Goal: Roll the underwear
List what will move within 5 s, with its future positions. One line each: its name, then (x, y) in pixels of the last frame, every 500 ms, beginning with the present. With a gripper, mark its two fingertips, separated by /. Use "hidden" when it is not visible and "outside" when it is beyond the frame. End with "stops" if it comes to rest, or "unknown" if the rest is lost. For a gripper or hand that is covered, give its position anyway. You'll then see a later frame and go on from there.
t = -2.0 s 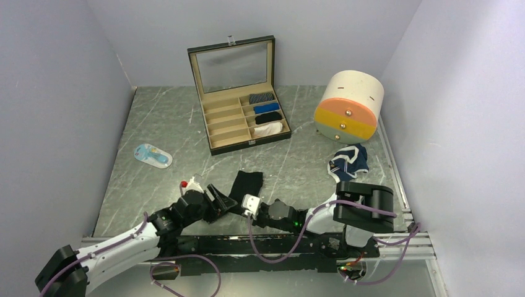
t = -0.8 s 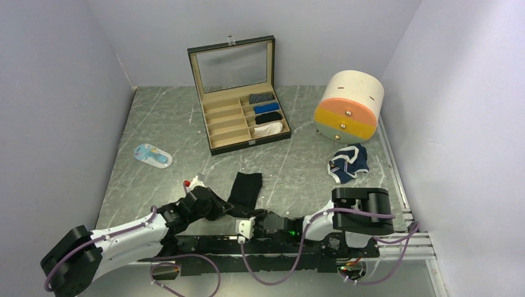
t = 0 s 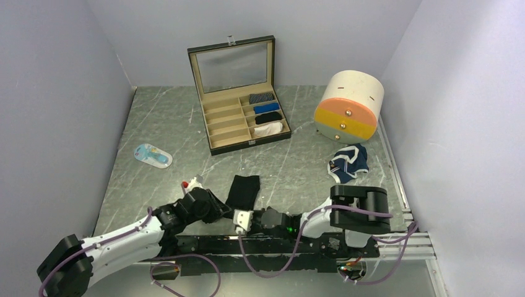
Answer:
robot's left gripper: (226, 211)/(230, 209) (215, 211)/(228, 202) (209, 207)/(224, 201) (214, 206)/(228, 204) (219, 205)/(233, 203) (226, 201)/(235, 198) (230, 198)/(239, 196) (231, 198)/(238, 196) (232, 198)/(238, 196) (229, 198)/(241, 194) (226, 204)/(239, 195)
robot's right gripper: (238, 216)/(238, 216) (238, 216)/(238, 215) (237, 213)/(237, 213) (239, 210)/(239, 210) (241, 208)/(241, 208) (241, 206)/(243, 205) (248, 202)/(254, 198) (242, 216)/(247, 203) (241, 212)/(244, 199) (243, 206)/(244, 204) (242, 204)/(242, 203)

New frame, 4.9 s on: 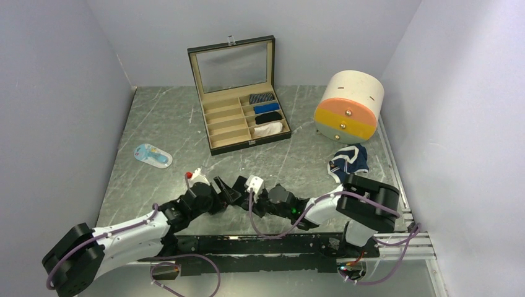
robot's left gripper: (226, 203)/(239, 195) (229, 202)/(239, 194) (232, 199)/(233, 198) (231, 199)/(232, 199) (231, 199)/(232, 199) (220, 206)/(229, 199) (220, 204)/(230, 199) (223, 201)/(235, 197) (226, 198)/(238, 193) (235, 191)/(240, 188) (239, 187)/(244, 185)
robot's right gripper: (242, 204)/(243, 203) (243, 206)/(244, 205) (241, 211)/(245, 203) (239, 216)/(243, 201) (239, 208)/(239, 207) (239, 205)/(239, 205) (241, 203)/(241, 203) (242, 202)/(242, 201) (244, 201)/(244, 201) (245, 199)/(246, 199) (248, 195)/(255, 191)

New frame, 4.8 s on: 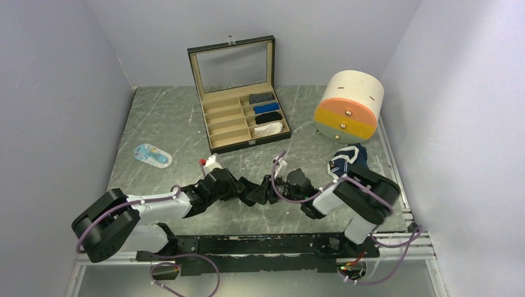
robot's left gripper: (238, 188)/(243, 186) (239, 187)/(244, 185) (238, 188)/(244, 185) (229, 195)/(244, 188) (232, 196)/(246, 190) (242, 189)/(253, 183) (246, 185)/(257, 180) (246, 185)/(258, 180) (248, 184)/(258, 180) (253, 181)/(259, 179) (243, 186)/(254, 181)
robot's right gripper: (247, 197)/(252, 195) (246, 196)/(254, 189) (247, 197)/(249, 196) (251, 202)/(252, 201) (254, 198)/(254, 198) (257, 191)/(262, 191) (256, 189)/(261, 184) (254, 192)/(260, 187) (254, 194)/(264, 186) (256, 195)/(266, 186) (259, 197)/(262, 194)

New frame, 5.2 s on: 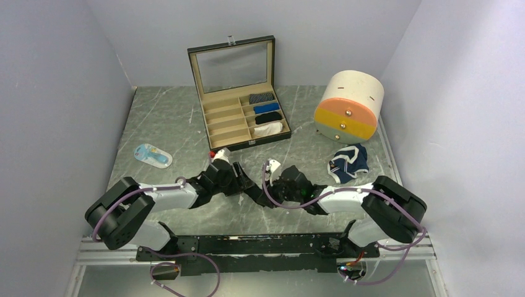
black underwear: (258, 194) (256, 198) (256, 198) (256, 197) (260, 190) (264, 186) (268, 183) (252, 156) (234, 122) (229, 107) (224, 103)
robot's left gripper: (242, 188)/(253, 183) (246, 190)/(250, 188) (225, 186)/(237, 184) (234, 171)/(246, 182) (250, 177)/(252, 195) (256, 185)/(256, 198) (256, 186)/(256, 190) (240, 160)/(241, 164) (237, 118)/(238, 121) (234, 96)/(235, 100) (227, 95)/(227, 98)
robot's right gripper: (258, 200)/(261, 196) (255, 203)/(258, 199) (256, 204)/(258, 200) (257, 197)/(258, 193) (258, 195)/(258, 190) (258, 195)/(258, 190) (260, 194)/(261, 184) (270, 182)/(277, 171) (272, 179)/(280, 170) (269, 181)/(277, 173) (265, 181)/(273, 174)

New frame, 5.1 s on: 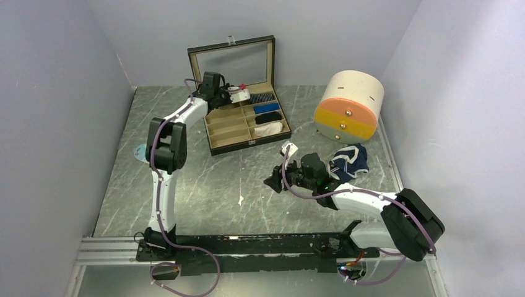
robot's left gripper: (225, 95)/(226, 98) (225, 97)/(225, 100) (225, 100)/(226, 103) (225, 106)/(226, 110) (223, 100)/(226, 110) (222, 94)/(226, 109) (226, 101)/(227, 104) (228, 107)/(228, 107) (227, 107)/(227, 107) (224, 99)/(225, 101) (219, 105)/(219, 105)

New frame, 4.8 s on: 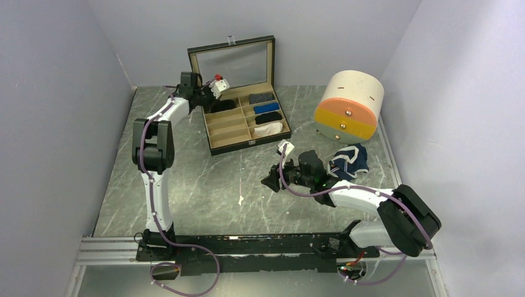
robot's left gripper: (220, 101)/(220, 101) (217, 107)/(217, 107) (230, 97)/(230, 97) (235, 103)/(235, 103) (236, 104)/(236, 104) (233, 98)/(233, 98) (234, 104)/(234, 104) (228, 72)/(240, 90) (227, 120)/(239, 134) (224, 154)/(235, 159) (208, 159)/(224, 162)
robot's right gripper: (262, 181)/(269, 173) (261, 181)/(268, 173) (261, 181)/(267, 173) (261, 178)/(268, 170) (262, 179)/(269, 171) (262, 178)/(269, 170) (263, 174)/(271, 167) (275, 145)/(293, 141) (316, 150)/(336, 157) (325, 170)/(338, 174) (330, 170)/(330, 170)

